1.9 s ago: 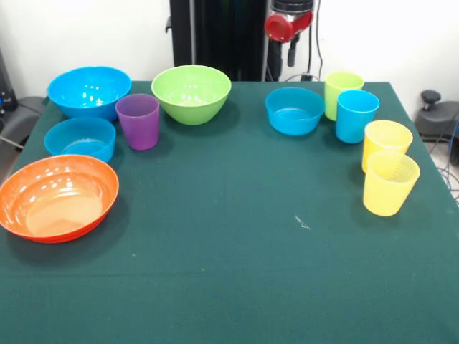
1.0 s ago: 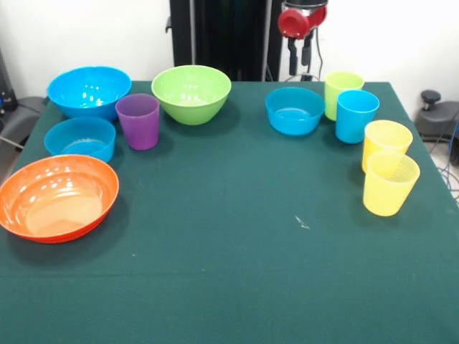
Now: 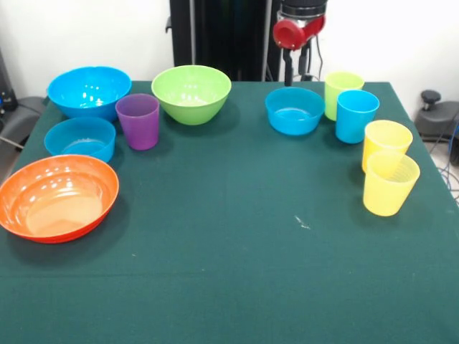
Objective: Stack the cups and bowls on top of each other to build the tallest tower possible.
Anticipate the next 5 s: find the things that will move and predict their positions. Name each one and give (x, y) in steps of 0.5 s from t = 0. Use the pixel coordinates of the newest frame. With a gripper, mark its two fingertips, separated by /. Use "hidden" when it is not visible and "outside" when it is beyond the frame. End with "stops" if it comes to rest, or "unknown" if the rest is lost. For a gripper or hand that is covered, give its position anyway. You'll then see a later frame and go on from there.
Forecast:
gripper: (302, 73)/(292, 82) (300, 92)/(289, 102) (301, 108)/(290, 120) (307, 110)/(297, 123) (309, 111)/(299, 124) (304, 115)/(296, 128) (298, 117)/(290, 130) (298, 117)/(291, 130) (298, 117)/(291, 131) (298, 117)/(291, 131) (294, 124)/(294, 124)

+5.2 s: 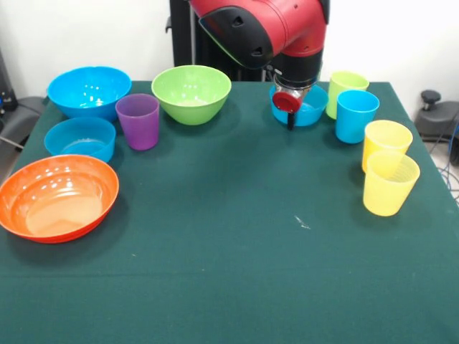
small blue bowl: (298, 103) (298, 104) (296, 106) (291, 112) (284, 122) (276, 132) (268, 143) (266, 146) stops
gripper: (293, 124)/(293, 124) (293, 124)/(293, 124) (287, 125)/(287, 125) (281, 133)/(281, 133) (273, 142)/(273, 142) (261, 155)/(261, 155) (255, 167)/(255, 167) (252, 172)/(252, 172) (251, 173)/(251, 173) (249, 175)/(249, 176) (250, 163)/(247, 180)

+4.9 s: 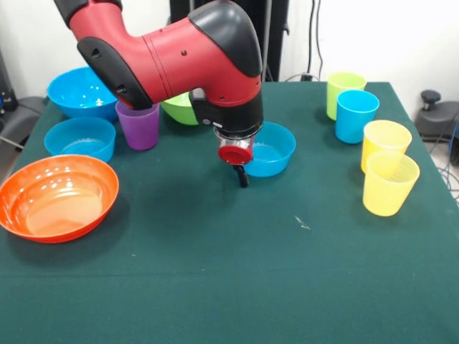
small blue bowl: (263, 148) (263, 148) (261, 149) (249, 154) stops
gripper: (250, 163)/(246, 180) (251, 163)/(247, 180) (239, 163)/(234, 180) (219, 148)/(213, 165) (215, 120)/(210, 135) (204, 100)/(199, 114) (196, 97)/(191, 112) (199, 100)/(196, 114) (192, 100)/(188, 114) (185, 99)/(180, 113) (177, 97)/(172, 112)

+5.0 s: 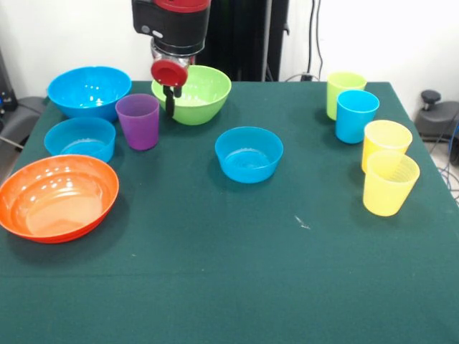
gripper: (177, 97)/(172, 112) (214, 84)/(206, 100) (240, 88)/(231, 102) (253, 106)/(242, 116) (249, 108)/(236, 116) (234, 107)/(215, 112) (208, 103)/(192, 108) (170, 82)/(151, 87) (156, 83)/(135, 89) (154, 95)/(130, 102) (169, 101)/(146, 109)

